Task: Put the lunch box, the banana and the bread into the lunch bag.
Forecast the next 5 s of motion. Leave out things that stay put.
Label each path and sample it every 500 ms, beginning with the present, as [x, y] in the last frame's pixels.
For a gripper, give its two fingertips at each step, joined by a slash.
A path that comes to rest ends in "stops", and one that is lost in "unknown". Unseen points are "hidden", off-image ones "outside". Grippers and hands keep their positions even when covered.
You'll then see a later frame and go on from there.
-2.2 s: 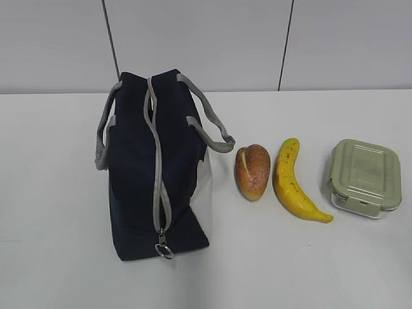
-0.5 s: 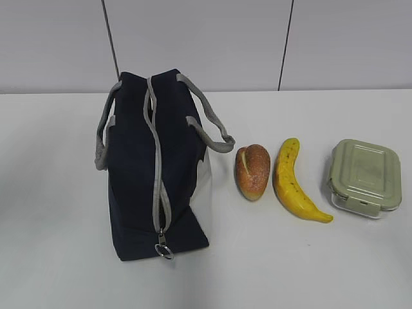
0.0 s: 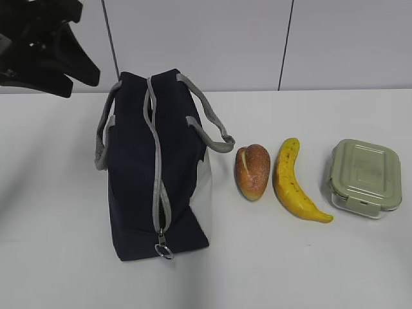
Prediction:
robot's left gripper: [73, 89]/[96, 79] [108, 105]/[132, 95] [116, 118]/[128, 113] [122, 111]/[122, 111] [122, 112]/[122, 112] stops
robot's right gripper: outside outside outside outside outside outside [404, 217]/outside [395, 190]/outside [390, 182]/outside [386, 184]/[407, 197] [388, 184]/[408, 198]

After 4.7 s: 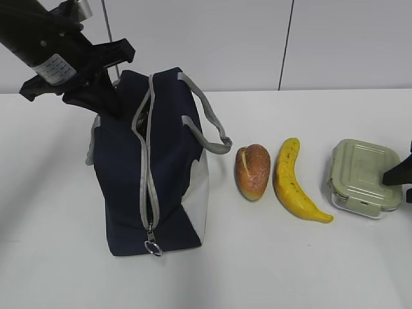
navy lunch bag: [155, 162] [155, 162] [155, 162] [155, 162] [155, 162] [155, 162] [158, 160] [162, 157] [166, 154] [173, 152] [178, 153]
green-lidded lunch box: [364, 178] [363, 178] [357, 175] [350, 171] [345, 167] [341, 166] [323, 138] [298, 94] [270, 51] [211, 79] [204, 112]
robot's left gripper: [121, 115]/[121, 115] [121, 115]/[121, 115] [121, 115]/[121, 115] [121, 115]/[121, 115] [121, 115]/[121, 115] [121, 115]/[121, 115] [121, 115]/[121, 115] [121, 115]/[121, 115] [140, 101]/[140, 101] [145, 94]/[145, 94] [138, 98]/[138, 98]
robot's right gripper: [387, 183]/[407, 197] [384, 182]/[403, 198] [368, 175]/[389, 197] [359, 171]/[377, 194] [356, 155]/[371, 179] [350, 160]/[362, 186] [352, 160]/[359, 177] [352, 130]/[357, 146] [287, 49]/[291, 69] [224, 62]/[235, 81] [222, 106]/[236, 121]

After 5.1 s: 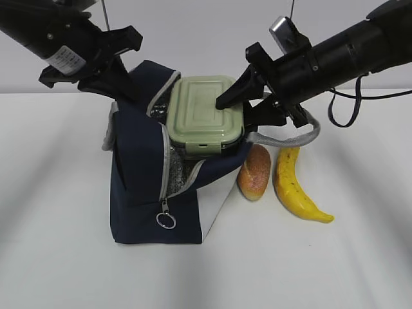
navy lunch bag: [178, 153] [179, 154] [178, 156] [176, 156] [174, 156] [172, 157] [171, 158] stops
green-lidded lunch box: [205, 117] [180, 139] [175, 153] [174, 158] [173, 164] [171, 167] [168, 168] stops
robot's left gripper: [137, 99]/[138, 99] [137, 100]/[137, 100] [136, 101]/[136, 101] [136, 101]/[136, 101] [135, 102]/[135, 102] [131, 105]/[131, 105] stops
robot's right gripper: [219, 106]/[233, 121] [188, 128]/[203, 140] [186, 146]/[200, 159] [179, 151]/[196, 164] [177, 146]/[195, 161] [198, 91]/[219, 103] [275, 153]/[303, 152] [271, 151]/[299, 152] [280, 179]/[307, 177] [275, 186]/[301, 183] [273, 192]/[298, 188]

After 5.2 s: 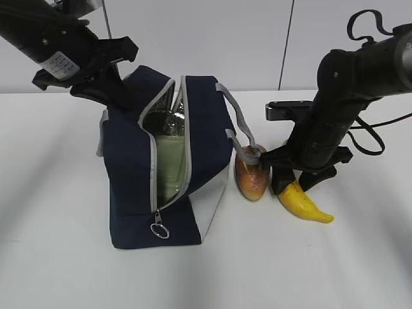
yellow banana: [297, 182] [305, 177] [295, 141] [236, 105] [184, 124] [173, 139] [164, 126] [165, 133] [168, 146] stops
brown bread roll: [252, 172] [252, 172] [252, 172] [252, 172] [252, 172] [253, 172] [254, 172] [258, 172] [262, 173] [258, 173] [255, 173]
robot's right gripper: [276, 192]/[299, 188] [280, 191]/[297, 188] [294, 144]/[312, 140] [208, 84]/[224, 90] [165, 123]/[181, 130] [161, 114]/[177, 125] [151, 99]/[165, 114] [157, 113]/[171, 127] [149, 116]/[176, 137] [190, 92]/[223, 102] [240, 156]/[275, 159]

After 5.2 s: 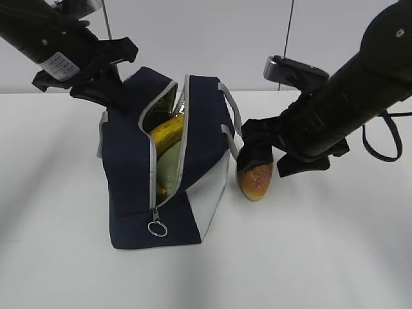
brown bread roll: [254, 173] [252, 172] [249, 172] [250, 172] [253, 173] [273, 164] [273, 119] [204, 77] [180, 132] [169, 162] [169, 164]
robot's right gripper: [241, 166]/[276, 169] [243, 193]/[278, 193] [250, 171]/[286, 173] [237, 163]/[271, 165] [236, 170]/[263, 173] [263, 176]/[286, 174] [281, 102]/[306, 103] [179, 66]/[201, 83] [157, 112]/[185, 131] [155, 108]/[187, 125] [201, 87]/[235, 93]

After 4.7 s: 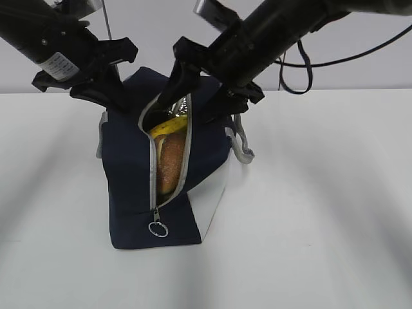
navy lunch bag: [169, 158] [169, 158] [170, 158] [172, 156] [206, 149] [233, 142] [232, 147] stops
yellow banana: [166, 149] [166, 149] [168, 149] [172, 145] [208, 136] [233, 134] [233, 138] stops
brown bread roll: [169, 164] [169, 164] [172, 164] [173, 164] [211, 160] [237, 155] [236, 156] hidden hidden hidden hidden
robot's left gripper: [130, 109]/[130, 109] [130, 109]/[130, 109] [130, 109]/[130, 109] [133, 108]/[133, 108] [185, 94]/[185, 94] [201, 96]/[201, 96] [198, 95]/[201, 94] [179, 98]/[204, 91] [158, 92]/[185, 89] [144, 124]/[169, 129] [140, 118]/[166, 124]
robot's right gripper: [165, 106]/[196, 119] [213, 92]/[247, 95] [204, 123]/[235, 127] [215, 130]/[216, 130] [248, 105]/[249, 105] [259, 96]/[259, 96] [250, 114]/[258, 112] [250, 81]/[273, 79] [289, 106]/[314, 102] [310, 224]/[330, 210] [290, 280]/[301, 253]

